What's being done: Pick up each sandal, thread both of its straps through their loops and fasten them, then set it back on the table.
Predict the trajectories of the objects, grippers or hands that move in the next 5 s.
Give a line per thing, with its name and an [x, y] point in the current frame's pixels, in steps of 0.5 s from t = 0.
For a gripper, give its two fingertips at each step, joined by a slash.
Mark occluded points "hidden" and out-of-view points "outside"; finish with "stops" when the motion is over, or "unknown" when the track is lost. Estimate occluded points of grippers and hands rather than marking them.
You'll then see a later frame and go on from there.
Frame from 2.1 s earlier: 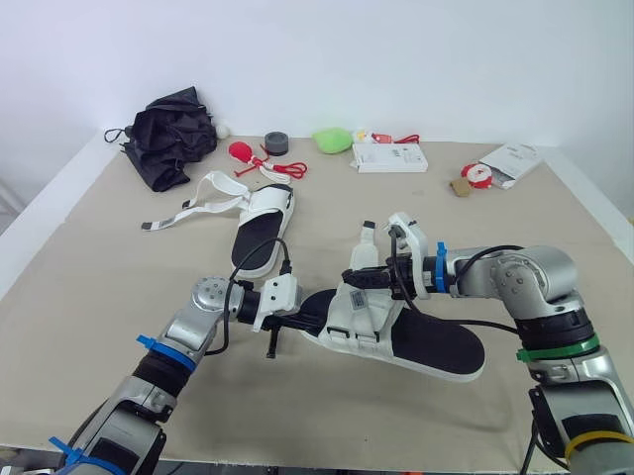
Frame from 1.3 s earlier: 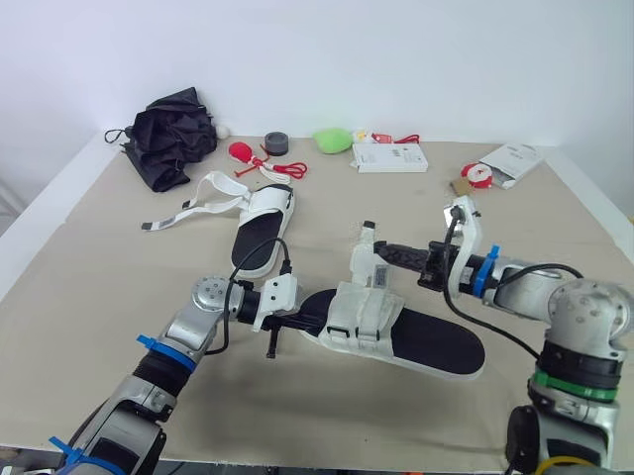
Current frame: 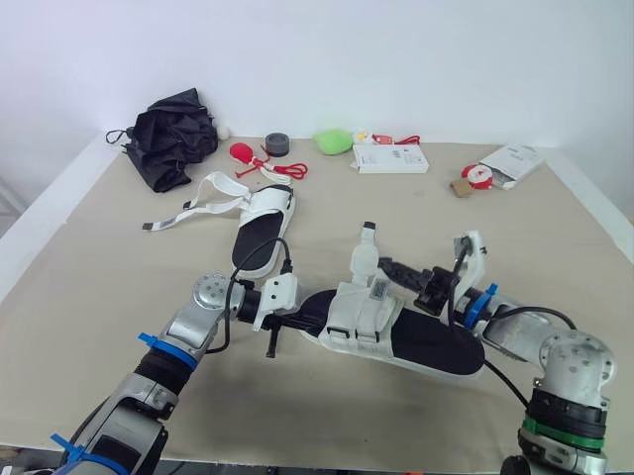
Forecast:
right gripper: [378, 260]/[379, 264] [372, 281]/[373, 285] [412, 245]/[414, 249] [374, 300]/[385, 293] [343, 338]/[360, 323] [339, 308]/[350, 299] [334, 278]/[341, 275] [328, 248]/[331, 250] [322, 226]/[325, 228] [328, 221]/[331, 223] [329, 237]/[331, 235]

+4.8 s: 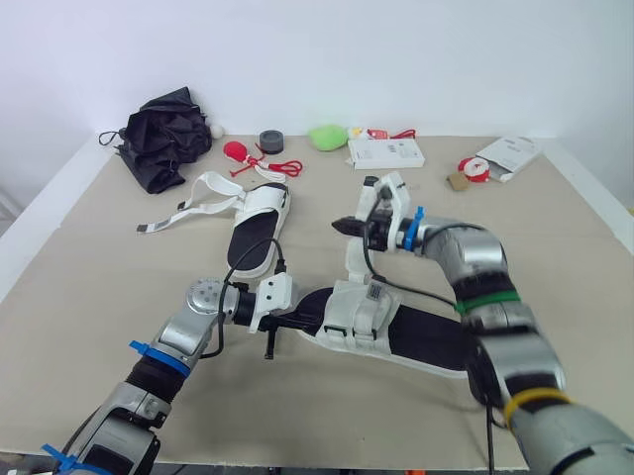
white and black sandal: [386, 325] [387, 325] [388, 326] [390, 327] [398, 331] stops
white and black sandal: [254, 223] [256, 222] [257, 222] [260, 222] [267, 222] stops
right gripper: [331, 224]/[334, 227] [326, 258]/[326, 247] [322, 291]/[319, 268] [334, 322]/[330, 279] [406, 360]/[407, 298] [391, 411]/[402, 356] [376, 407]/[387, 367] [350, 332]/[355, 318] [333, 283]/[335, 287] [336, 294]/[338, 298] [339, 305]/[341, 309]

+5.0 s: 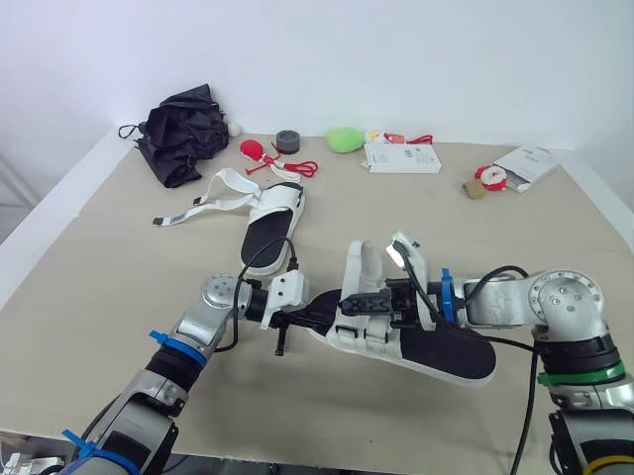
right gripper: [339, 305]/[341, 309] [337, 345]/[339, 348] [339, 329]/[341, 332] [337, 322]/[339, 326] [334, 333]/[337, 337] [322, 342]/[329, 338] [317, 310]/[325, 311] [318, 305]/[324, 307] [321, 319]/[326, 319] [325, 317]/[333, 311] [328, 302]/[332, 303]

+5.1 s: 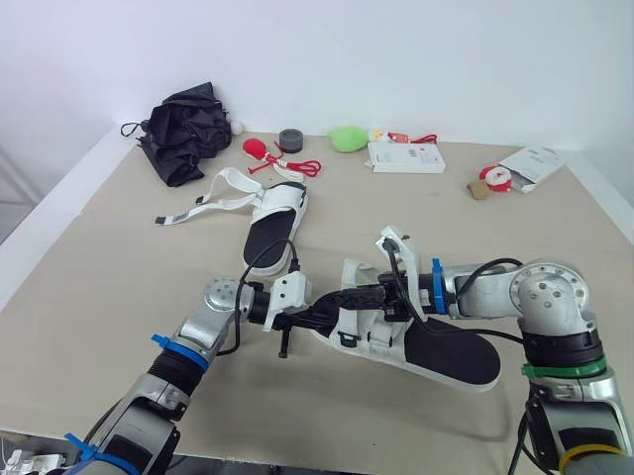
white and black sandal: [402, 334] [401, 335] [402, 330] [402, 324] [402, 319] [400, 314] [398, 311] [395, 311] [390, 309] [388, 309] [383, 306]
white and black sandal: [268, 222] [268, 222] [268, 222] [268, 222] [268, 222] [268, 222] [268, 222] [267, 222] [262, 222] [260, 222] [256, 223]
left gripper: [335, 323]/[332, 330] [335, 323]/[332, 330] [336, 321]/[333, 327] [337, 318]/[334, 325] [338, 317]/[335, 324] [337, 316]/[335, 323] [337, 316]/[335, 323] [336, 315]/[334, 322] [331, 314]/[329, 321] [329, 314]/[327, 321] [325, 313]/[323, 320]
right gripper: [329, 298]/[332, 301] [331, 323]/[334, 326] [341, 340]/[348, 336] [351, 358]/[361, 346] [358, 370]/[371, 353] [351, 363]/[365, 345] [349, 355]/[364, 338] [357, 348]/[372, 331] [341, 338]/[357, 323] [341, 344]/[357, 327] [332, 336]/[348, 324]

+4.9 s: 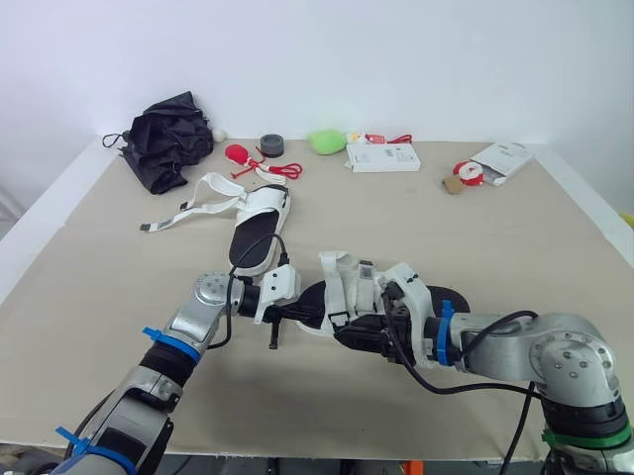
white and black sandal: [381, 306] [388, 307] [389, 308] [394, 309] [398, 313] [400, 313] [403, 313] [403, 311] [399, 303] [394, 295] [418, 265]
white and black sandal: [255, 223] [260, 222] [262, 222] [265, 220] [268, 219] [269, 219] [272, 219] [271, 217] [265, 212] [259, 208] [252, 207]
left gripper: [324, 313]/[322, 320] [329, 314]/[327, 321] [330, 315]/[328, 322] [333, 316]/[331, 323] [336, 317]/[334, 324] [338, 317]/[336, 324] [342, 317]/[340, 324] [336, 313]/[334, 320] [316, 303]/[314, 308] [296, 292]/[294, 296] [295, 271]/[293, 275]
right gripper: [333, 335]/[350, 323] [328, 338]/[339, 330] [333, 337]/[339, 333] [334, 351]/[338, 349] [336, 331]/[339, 328] [342, 275]/[346, 274] [361, 241]/[364, 242] [373, 239]/[378, 235] [374, 284]/[384, 265] [374, 330]/[389, 295] [394, 278]/[417, 257]

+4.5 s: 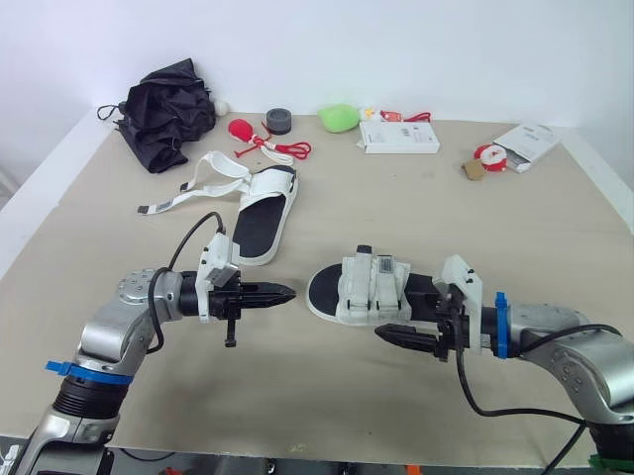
white and black sandal: [394, 295] [418, 265] [442, 235] [450, 223] [451, 224] [451, 224] [452, 224] [453, 224] [445, 223] stops
white and black sandal: [259, 208] [252, 207] [246, 206] [244, 206] [244, 206] [248, 200] [249, 199] [253, 199] [291, 246] [293, 282] [290, 290]
left gripper: [296, 292]/[294, 296] [295, 271]/[293, 275] [293, 251]/[291, 255] [273, 233]/[271, 238] [263, 198]/[266, 232] [260, 182]/[290, 216] [263, 180]/[292, 204] [272, 181]/[283, 191] [298, 255]/[298, 260] [294, 307]/[290, 311] [290, 318]/[286, 321]
right gripper: [374, 330]/[389, 295] [394, 278]/[417, 257] [413, 227]/[444, 218] [403, 224]/[433, 211] [342, 255]/[366, 230] [328, 260]/[351, 234] [328, 257]/[352, 232] [329, 256]/[353, 231] [334, 262]/[357, 238] [359, 279]/[377, 253] [356, 298]/[363, 289]

